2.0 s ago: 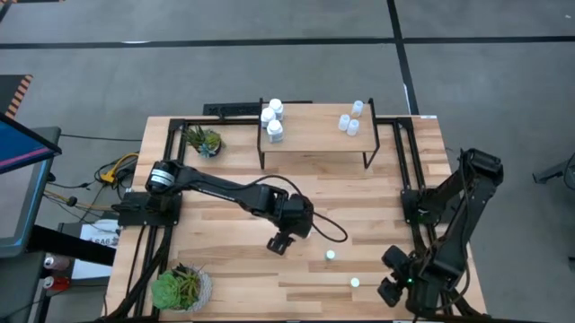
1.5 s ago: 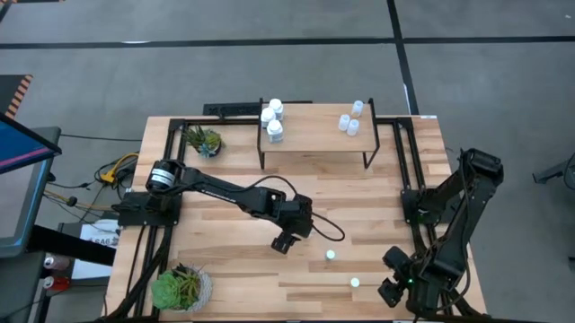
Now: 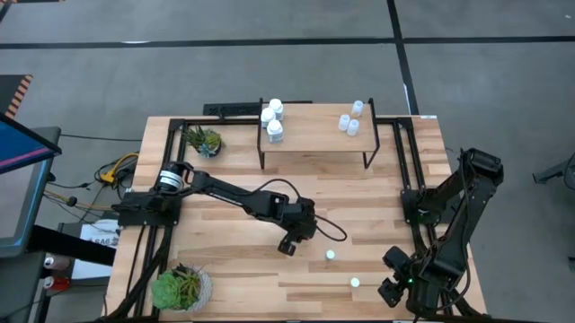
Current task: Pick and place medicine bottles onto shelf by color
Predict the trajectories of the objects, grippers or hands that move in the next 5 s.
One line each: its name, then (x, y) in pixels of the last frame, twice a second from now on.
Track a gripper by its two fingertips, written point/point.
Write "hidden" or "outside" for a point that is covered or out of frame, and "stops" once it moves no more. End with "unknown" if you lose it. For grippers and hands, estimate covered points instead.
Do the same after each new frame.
robot's left gripper: (310, 231)/(309, 236) (321, 200)/(319, 206) (318, 136)/(317, 142) (311, 122)/(311, 127) (313, 122)/(313, 127) (312, 120)/(312, 129) (317, 115)/(317, 127) (299, 127)/(299, 140) (278, 160)/(276, 172) (257, 180)/(255, 194) (253, 196)/(252, 210)
robot's right gripper: (384, 289)/(395, 278) (384, 289)/(395, 278) (384, 289)/(395, 278) (384, 288)/(396, 277) (384, 288)/(396, 277) (384, 288)/(396, 277) (384, 288)/(396, 277) (384, 294)/(388, 277) (378, 287)/(380, 269) (383, 290)/(384, 272) (385, 296)/(385, 277)

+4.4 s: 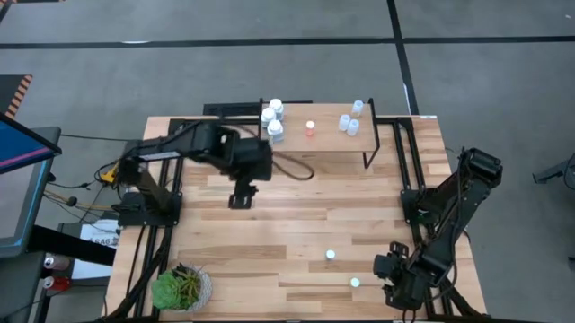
yellow bottle with white cap: (354, 283) (354, 283) (354, 283) (354, 283) hidden hidden hidden hidden hidden hidden (324, 131)
robot's left gripper: (260, 176)/(258, 190) (253, 195)/(252, 208) (254, 196)/(254, 209) (256, 193)/(256, 207) (256, 193)/(256, 207) (256, 193)/(256, 207) (257, 193)/(256, 207) (257, 193)/(256, 207) (258, 193)/(257, 206) (260, 185)/(262, 197) (260, 176)/(263, 189)
robot's right gripper: (382, 290)/(384, 272) (386, 293)/(385, 274) (379, 298)/(380, 280) (363, 289)/(363, 271) (353, 293)/(351, 274) (351, 293)/(349, 275) (350, 289)/(350, 282) (345, 267)/(346, 259) (329, 195)/(330, 188) (325, 142)/(327, 136) (321, 134)/(323, 128)

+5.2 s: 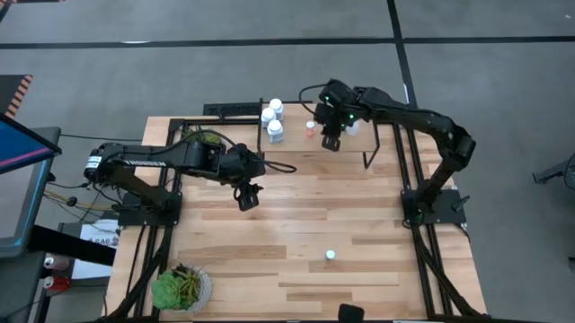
robot's right gripper: (320, 133)/(321, 128) (318, 135)/(320, 126) (317, 129)/(319, 118) (342, 141)/(345, 130) (362, 199)/(364, 190) (366, 247)/(366, 237) (358, 258)/(354, 241) (337, 263)/(330, 245) (328, 266)/(321, 248) (327, 262)/(324, 252) (323, 234)/(320, 227)

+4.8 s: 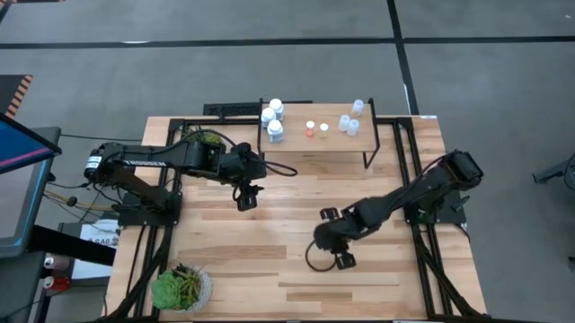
robot's right gripper: (326, 249)/(324, 244) (318, 191)/(316, 185) (313, 148)/(312, 142) (313, 145)/(312, 139) (314, 142)/(313, 136) (314, 143)/(313, 134) (316, 144)/(315, 133) (322, 145)/(322, 135) (348, 159)/(350, 153) (325, 170)/(327, 164) (307, 168)/(313, 152)

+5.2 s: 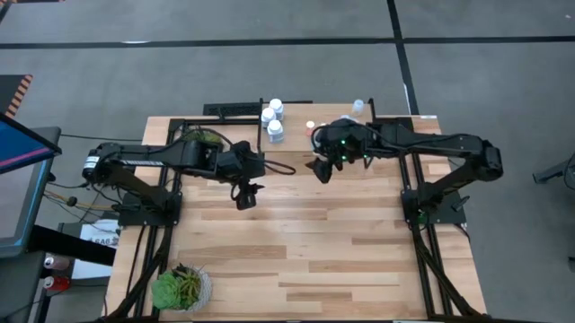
robot's left gripper: (262, 173)/(264, 186) (241, 168)/(238, 183) (230, 167)/(227, 181) stops
robot's right gripper: (305, 165)/(313, 152) (301, 163)/(310, 151) (307, 153)/(323, 147) (300, 151)/(317, 146) (301, 152)/(318, 146) (307, 152)/(324, 147) (308, 149)/(324, 143) (308, 152)/(324, 145) (309, 157)/(325, 150) (311, 157)/(327, 149) (309, 153)/(324, 145)

